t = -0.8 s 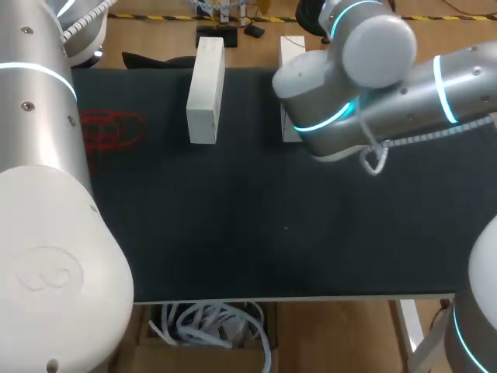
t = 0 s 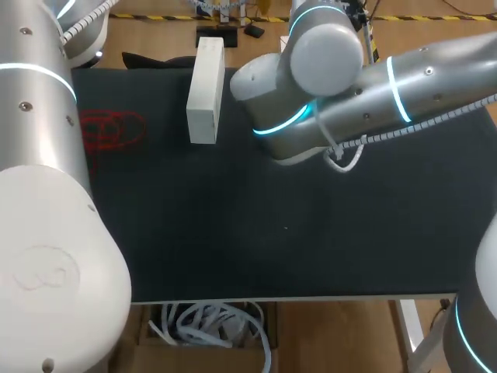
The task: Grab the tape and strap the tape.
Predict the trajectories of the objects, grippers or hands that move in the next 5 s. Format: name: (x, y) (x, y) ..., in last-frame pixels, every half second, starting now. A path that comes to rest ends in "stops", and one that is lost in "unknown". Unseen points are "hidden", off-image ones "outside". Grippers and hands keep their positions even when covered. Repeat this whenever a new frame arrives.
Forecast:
robot's right gripper: (331, 5) (326, 7) (320, 9) (310, 9) (309, 8) (304, 8) (301, 8) (300, 12) (298, 13) (296, 15) (292, 15)

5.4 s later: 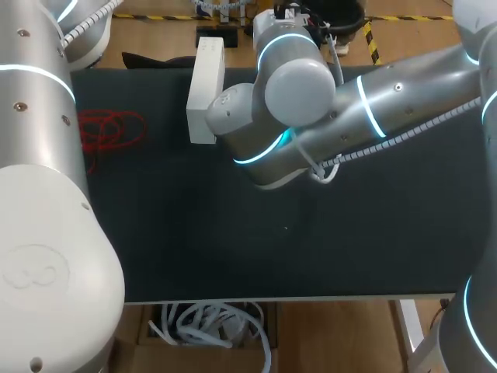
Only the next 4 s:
robot's right gripper: (290, 16) (289, 16) (288, 13) (287, 14) (287, 13) (288, 16) (314, 36) (367, 21) (375, 14)

